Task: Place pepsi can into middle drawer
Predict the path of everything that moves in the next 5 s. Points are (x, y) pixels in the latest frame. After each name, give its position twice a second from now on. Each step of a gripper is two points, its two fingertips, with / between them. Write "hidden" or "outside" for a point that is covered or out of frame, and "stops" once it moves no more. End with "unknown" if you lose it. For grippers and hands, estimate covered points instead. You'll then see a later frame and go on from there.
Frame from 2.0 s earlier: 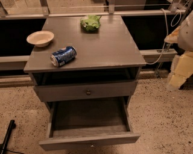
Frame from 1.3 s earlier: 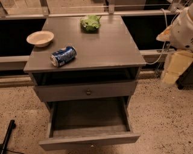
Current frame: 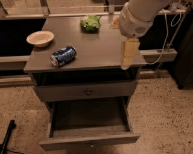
blue Pepsi can: (63, 56) (63, 56) (63, 56) (63, 56) (63, 56) (63, 56) (63, 56) (64, 56) (75, 58) (92, 64) (115, 77)
robot gripper with yellow fingers: (124, 68)/(110, 26) (110, 61)/(89, 27) (96, 55)/(68, 28) (85, 60)/(55, 38) (76, 62)/(48, 44) (74, 62)/(49, 43) (72, 62)/(54, 47) (70, 61)/(59, 51) (80, 64)/(71, 53) (96, 71)/(89, 58) (116, 86)/(113, 71)

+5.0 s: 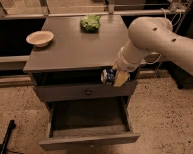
blue Pepsi can: (115, 77) (116, 84) (117, 93) (117, 104) (117, 115) (116, 118) (114, 122) (110, 123) (110, 123) (111, 121) (114, 123)
robot gripper with yellow fingers: (116, 86)/(113, 71) (117, 92)/(114, 77) (118, 101)/(115, 87) (118, 112)/(115, 98) (118, 122)/(115, 110) (116, 126)/(114, 113) (115, 129)/(112, 117) (111, 129)/(109, 116) (110, 129)/(109, 116) (110, 128)/(108, 112) (112, 132)/(109, 107)

